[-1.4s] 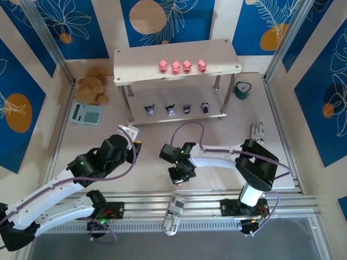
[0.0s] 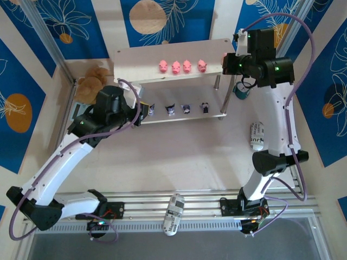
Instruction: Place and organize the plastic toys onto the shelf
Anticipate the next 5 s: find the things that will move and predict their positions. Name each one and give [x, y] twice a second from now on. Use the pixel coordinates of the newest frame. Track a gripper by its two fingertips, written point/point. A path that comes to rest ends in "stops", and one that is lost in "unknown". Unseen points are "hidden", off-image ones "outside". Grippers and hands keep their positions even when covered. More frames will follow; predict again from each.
pink toy pig: [226, 59] [221, 63] [217, 66] [216, 65] stops
robot's left gripper: [143, 104]/[147, 106] [145, 104]/[149, 105] [144, 103]/[148, 104] [144, 103]/[148, 104] [143, 103]/[147, 104] [142, 103]/[146, 104] [136, 114]/[141, 115] [111, 136]/[131, 138] [99, 132]/[120, 131] [105, 128]/[124, 130] [105, 125]/[125, 127]
robot's right gripper: [226, 62]/[226, 62] [220, 66]/[221, 66] [218, 68]/[218, 68] [215, 68]/[218, 68] [211, 67]/[219, 67] [211, 66]/[221, 66] [237, 84]/[254, 86] [240, 136]/[257, 147] [244, 132]/[259, 145] [245, 130]/[260, 142] [235, 128]/[253, 135]

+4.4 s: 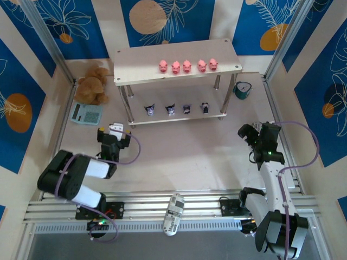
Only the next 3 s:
robot's right gripper: [245, 130]/[260, 142] [239, 127]/[256, 136] [228, 126]/[246, 129] [225, 119]/[243, 120] stops

